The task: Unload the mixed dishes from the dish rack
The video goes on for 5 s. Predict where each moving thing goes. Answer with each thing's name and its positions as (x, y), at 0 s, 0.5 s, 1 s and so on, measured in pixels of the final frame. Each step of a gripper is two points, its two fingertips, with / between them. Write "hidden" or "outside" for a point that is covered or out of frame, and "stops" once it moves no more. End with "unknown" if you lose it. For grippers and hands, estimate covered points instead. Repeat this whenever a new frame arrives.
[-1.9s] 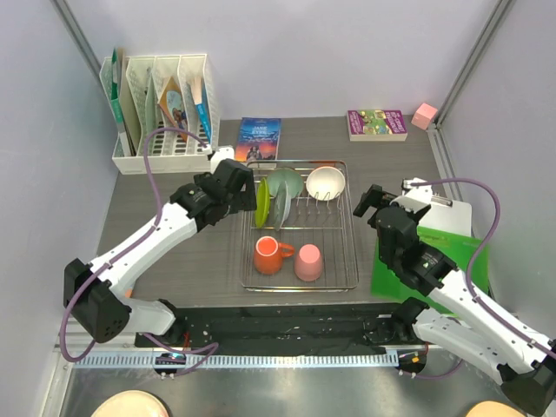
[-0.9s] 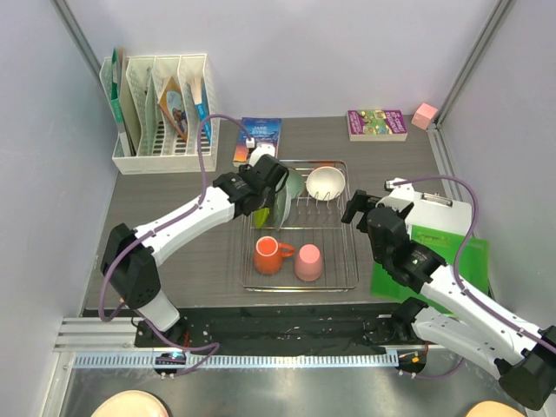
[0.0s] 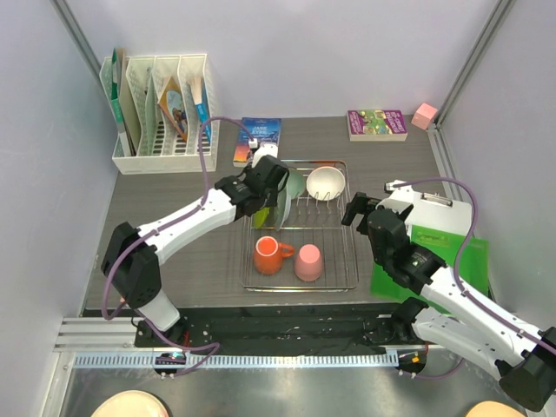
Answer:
lime green plate: (262, 203) (262, 203) (262, 194) (221, 182) (190, 218) (184, 218) (184, 219) (189, 219) stops
robot's left gripper: (259, 194)/(270, 195) (270, 202)/(271, 202) (271, 191)/(271, 192) (225, 173)/(226, 173) (207, 213)/(208, 213) (195, 213)/(196, 213) (190, 210)/(205, 209) (177, 188)/(207, 181) (239, 178)/(273, 178) (261, 194)/(290, 199) (276, 201)/(288, 202)

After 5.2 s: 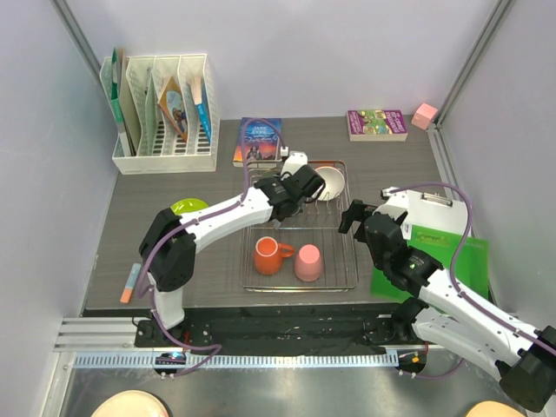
pale blue plate: (281, 206) (282, 206) (283, 202) (258, 184) (196, 173) (187, 202) (184, 218) (185, 222) stops
robot's left gripper: (281, 201)/(288, 202) (289, 203)/(290, 203) (291, 199)/(292, 199) (272, 187)/(273, 187) (204, 181)/(206, 181) (202, 202)/(203, 202) (198, 216)/(199, 216) (194, 218)/(204, 220) (187, 202)/(210, 203) (208, 178)/(238, 176) (259, 182)/(276, 189)

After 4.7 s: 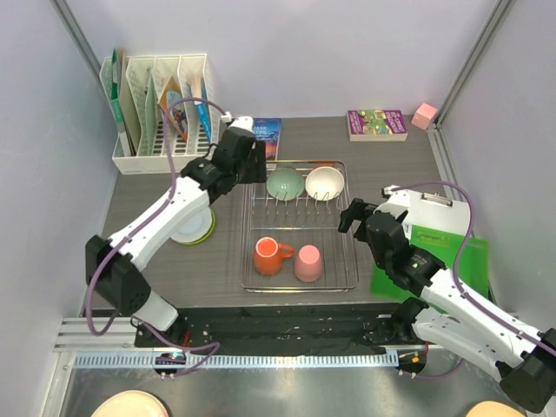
pale green bowl: (285, 183) (285, 183) (285, 183) (285, 183) (284, 184) (290, 183) (300, 165) (311, 163) (317, 190) (315, 191) (312, 191)
robot's left gripper: (241, 171)/(263, 171) (264, 175)/(280, 184) (265, 175)/(279, 183) (263, 175)/(274, 181) (268, 182)/(269, 182) (269, 178)/(270, 179) (283, 175)/(284, 176) (301, 140)/(302, 140) (296, 192)/(297, 193) (297, 185)/(298, 185) (296, 186)/(297, 187)
robot's right gripper: (343, 213)/(373, 219) (344, 212)/(374, 218) (346, 212)/(377, 219) (346, 213)/(377, 220) (347, 213)/(377, 220) (347, 213)/(377, 220) (347, 213)/(378, 220) (356, 176)/(386, 185) (341, 169)/(372, 176) (326, 175)/(348, 181) (327, 195)/(330, 195)

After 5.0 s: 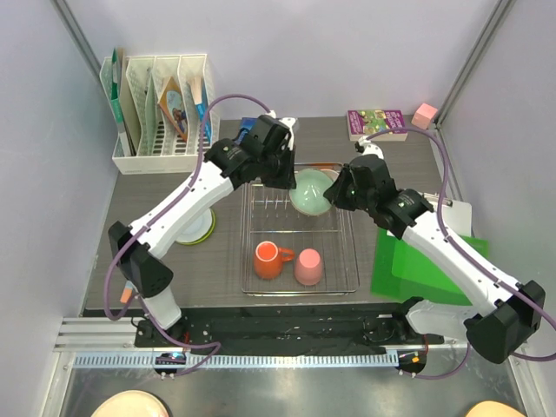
pale green bowl: (312, 191) (349, 162) (385, 145) (379, 164) (375, 170) stops
robot's left gripper: (295, 186)/(296, 186) (256, 158)/(290, 158) (216, 175)/(246, 163) (216, 193)/(245, 181) (217, 194)/(247, 182) (222, 190)/(251, 179) (279, 168)/(308, 178) (294, 167)/(312, 184) (302, 176)/(313, 186) (308, 177)/(309, 177) (298, 177)/(299, 177)
robot's right gripper: (328, 194)/(329, 195) (366, 170)/(367, 171) (406, 153)/(407, 155) (389, 178)/(391, 180) (380, 176)/(389, 186) (383, 149)/(399, 173) (375, 161)/(394, 178) (373, 178)/(394, 194) (369, 186)/(391, 201) (368, 191)/(389, 206) (367, 194)/(389, 209)

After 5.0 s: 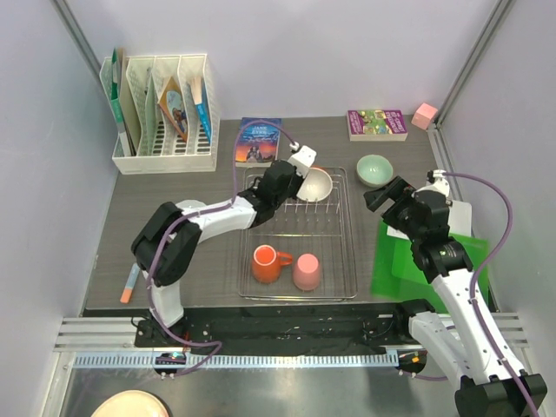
orange bowl with white inside: (313, 184) (332, 160) (334, 156) (330, 177) (331, 180) (333, 184) (351, 169) (373, 148) (381, 143) (375, 156) (374, 166)
robot's left gripper: (298, 177)/(299, 177) (312, 141)/(313, 141) (315, 157)/(316, 157) (310, 181)/(311, 181) (311, 182)/(312, 182) (315, 183)/(315, 183) (290, 159)/(323, 158) (228, 175)/(259, 164) (226, 188)/(256, 177) (228, 190)/(259, 179) (231, 194)/(261, 184)
robot's right gripper: (367, 194)/(389, 209) (373, 187)/(395, 203) (376, 167)/(398, 184) (363, 165)/(384, 181) (338, 179)/(358, 189) (349, 189)/(349, 190) (361, 171)/(363, 172) (401, 162)/(402, 163) (393, 158)/(394, 159) (386, 171)/(387, 172) (381, 171)/(387, 178)

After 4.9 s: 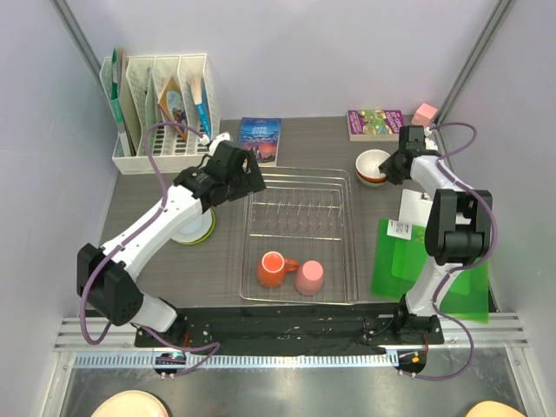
robot's left gripper: (231, 194)/(261, 184) (231, 195)/(261, 184) (230, 195)/(260, 185) (220, 212)/(251, 206) (244, 222)/(275, 232) (240, 221)/(271, 232) (226, 217)/(258, 219) (226, 224)/(256, 222) (228, 226)/(255, 222) (240, 221)/(256, 218) (250, 218)/(251, 218)
robot's right gripper: (381, 172)/(387, 178) (385, 162)/(396, 173) (373, 152)/(386, 163) (348, 211)/(365, 217) (332, 227)/(347, 228) (306, 259)/(322, 250) (339, 227)/(364, 228) (357, 222)/(380, 228) (350, 225)/(354, 225) stops

